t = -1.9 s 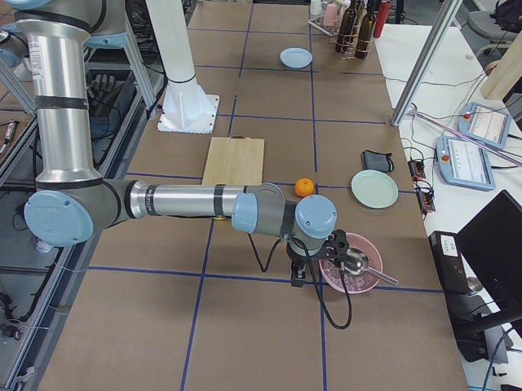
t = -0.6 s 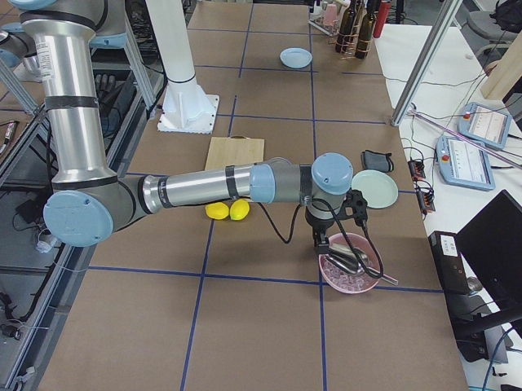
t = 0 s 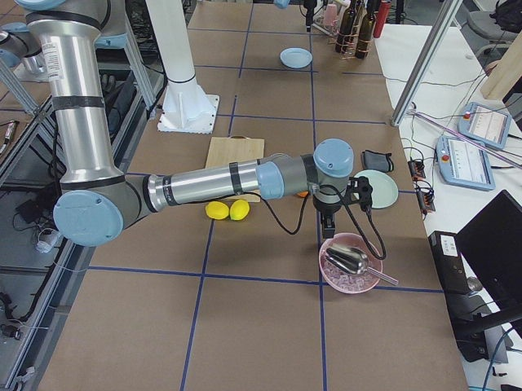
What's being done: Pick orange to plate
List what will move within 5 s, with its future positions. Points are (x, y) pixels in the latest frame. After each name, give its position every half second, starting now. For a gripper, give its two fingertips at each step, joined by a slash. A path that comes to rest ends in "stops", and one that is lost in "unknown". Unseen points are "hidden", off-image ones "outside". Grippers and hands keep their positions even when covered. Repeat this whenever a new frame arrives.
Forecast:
light blue plate: (296, 58) (296, 58) (296, 58) (296, 58) (296, 58) (296, 58) (296, 57) (296, 54) (296, 51) (302, 62) (305, 81)
robot's left gripper: (312, 23)/(309, 30) (305, 32)/(303, 39) (301, 37)/(300, 45) (299, 40)/(299, 47) (299, 44)/(298, 51) (299, 46)/(298, 51) (299, 49)/(299, 49) (297, 47)/(297, 47) (295, 40)/(295, 40) (305, 43)/(305, 43) (297, 76)/(297, 76)
robot's right gripper: (323, 206)/(326, 234) (324, 203)/(326, 230) (324, 201)/(326, 228) (324, 200)/(325, 227) (324, 199)/(326, 225) (325, 198)/(326, 225) (325, 199)/(326, 225) (324, 199)/(326, 225) (324, 198)/(326, 225) (323, 193)/(323, 219) (316, 168)/(315, 190)

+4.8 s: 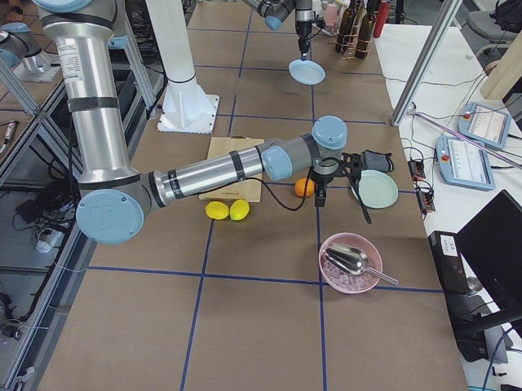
light blue plate: (307, 72) (302, 91) (298, 110) (297, 113) stops
orange: (304, 187) (304, 187) (304, 187) (304, 187) (304, 187) (304, 187) (304, 187) (304, 187) (306, 182) (315, 163) (312, 146)
robot's left gripper: (304, 59)/(304, 59) (292, 90)/(292, 91) (292, 100)/(292, 100) (292, 98)/(293, 99) (297, 83)/(302, 87) (299, 77)/(304, 81) (299, 76)/(304, 80) (299, 76)/(304, 80) (300, 75)/(304, 79) (301, 64)/(304, 68) (307, 37)/(306, 42)
robot's right gripper: (319, 179)/(319, 204) (313, 160)/(311, 182) (311, 153)/(308, 174) (308, 154)/(306, 174) (304, 165)/(303, 184) (307, 174)/(308, 191) (306, 176)/(307, 194) (304, 180)/(305, 196) (305, 181)/(306, 195) (315, 161)/(317, 175) (311, 126)/(311, 140)

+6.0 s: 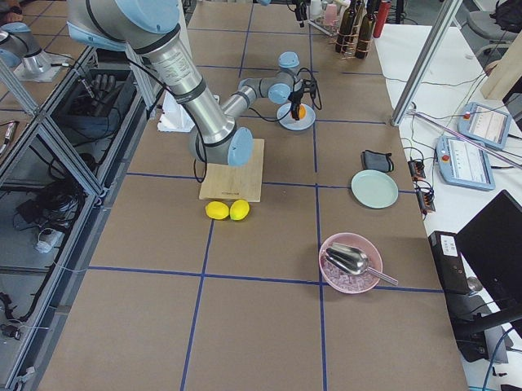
robot's left gripper: (306, 19)/(303, 26) (306, 18)/(303, 25) (309, 8)/(304, 17) outside outside stops
robot's right gripper: (299, 108)/(297, 120) (299, 105)/(297, 119) (306, 100)/(306, 114) (312, 123)/(316, 139) (318, 165)/(326, 186) (315, 222)/(324, 248) (307, 244)/(314, 273) (301, 254)/(305, 283) (301, 258)/(303, 287) (305, 255)/(306, 284) (306, 250)/(308, 281)

